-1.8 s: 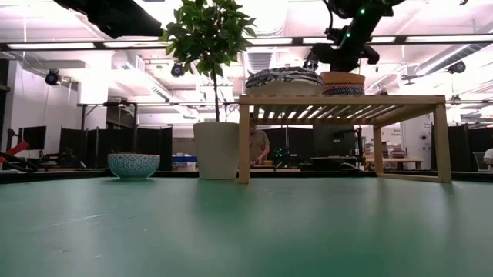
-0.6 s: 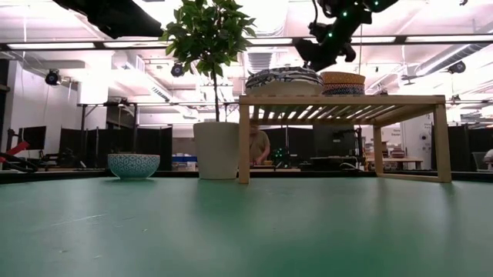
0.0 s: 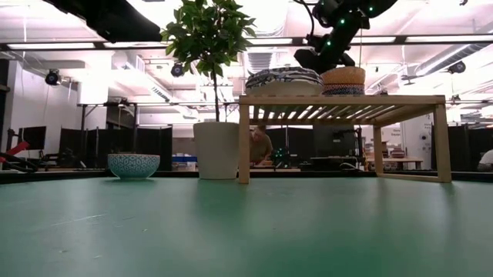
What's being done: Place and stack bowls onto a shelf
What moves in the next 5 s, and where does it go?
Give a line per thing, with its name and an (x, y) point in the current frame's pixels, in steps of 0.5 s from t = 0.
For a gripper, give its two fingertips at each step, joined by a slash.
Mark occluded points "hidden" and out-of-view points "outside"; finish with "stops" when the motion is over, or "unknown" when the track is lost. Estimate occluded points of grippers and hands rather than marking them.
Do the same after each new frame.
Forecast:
orange patterned bowl: (344, 78) (344, 78) (344, 78) (344, 77) (349, 71) (351, 69) stops
red patterned bowl: (343, 92) (343, 92) (343, 92) (343, 92) (349, 85) (351, 82) stops
navy patterned bowl: (343, 99) (343, 99) (343, 99) (343, 99) (349, 93) (351, 91) stops
robot's left gripper: (160, 39)/(157, 33) (160, 39)/(157, 33) (160, 39)/(157, 32) (160, 39)/(157, 33) (160, 39)/(157, 33) (160, 39)/(157, 33) (160, 38)/(156, 31) (160, 37)/(158, 29) (130, 93)/(132, 94) (136, 131)/(136, 134) (137, 149)/(139, 152)
robot's right gripper: (311, 83)/(311, 83) (311, 80)/(311, 80) (333, 81)/(333, 81) (328, 93)/(328, 93) (330, 93)/(330, 93) (324, 75)/(324, 75) (328, 51)/(328, 51) (338, 52)/(338, 52) outside outside outside

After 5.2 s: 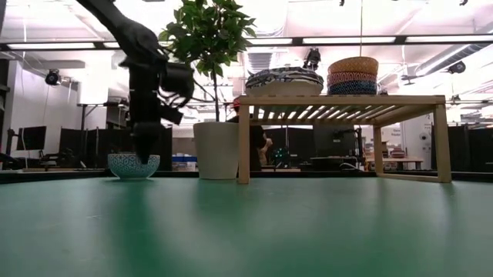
teal patterned bowl: (134, 166) (132, 165) (138, 157) (157, 111) (202, 44) (284, 15) (317, 19) (322, 9) (329, 20) (333, 28) (335, 33)
robot's left gripper: (140, 157)/(141, 161) (136, 167)/(138, 171) (135, 167)/(135, 167) (122, 119)/(121, 119) (200, 0)/outside (280, 10)/(280, 10) (317, 19)/(317, 19) (323, 11)/(323, 11) (335, 9)/(336, 9) (340, 27)/(340, 27) (344, 33)/(344, 33)

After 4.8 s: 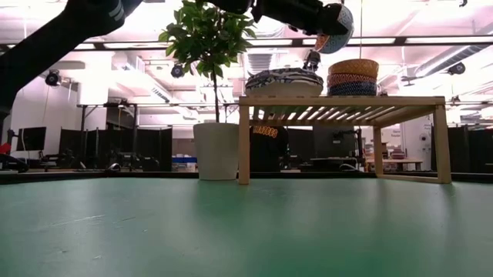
teal patterned bowl: (334, 29) (336, 38) (336, 39) (334, 40) (336, 44) (342, 62) (342, 67) stops
robot's left gripper: (343, 27)/(343, 27) (344, 38)/(344, 38) (343, 38)/(344, 38) (343, 39)/(343, 39) (343, 39)/(343, 39) (342, 38)/(345, 39) (341, 37)/(345, 38) outside outside outside outside
robot's right gripper: outside outside outside outside outside outside outside outside (348, 3)/(348, 3) (342, 33)/(343, 33) (338, 52)/(339, 51)

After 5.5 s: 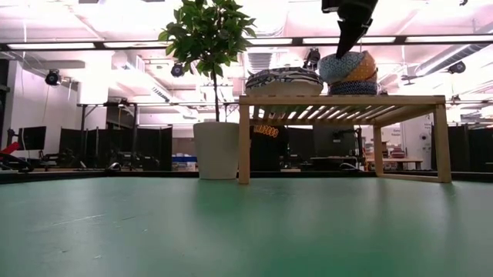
teal patterned bowl: (342, 68) (353, 68) (355, 59) stops
robot's left gripper: outside outside outside outside outside (131, 16)/(129, 14) (114, 22)/(113, 20) (119, 29)/(117, 26) (119, 44)/(117, 41) stops
robot's right gripper: (338, 59)/(338, 59) (345, 62)/(345, 62) (347, 54)/(347, 54) (345, 55)/(346, 55) (352, 12)/(353, 16) (369, 8)/(368, 12) (382, 15)/(379, 19) (394, 30)/(389, 33) (395, 72)/(390, 74) (388, 81)/(384, 83) (372, 78)/(370, 80)

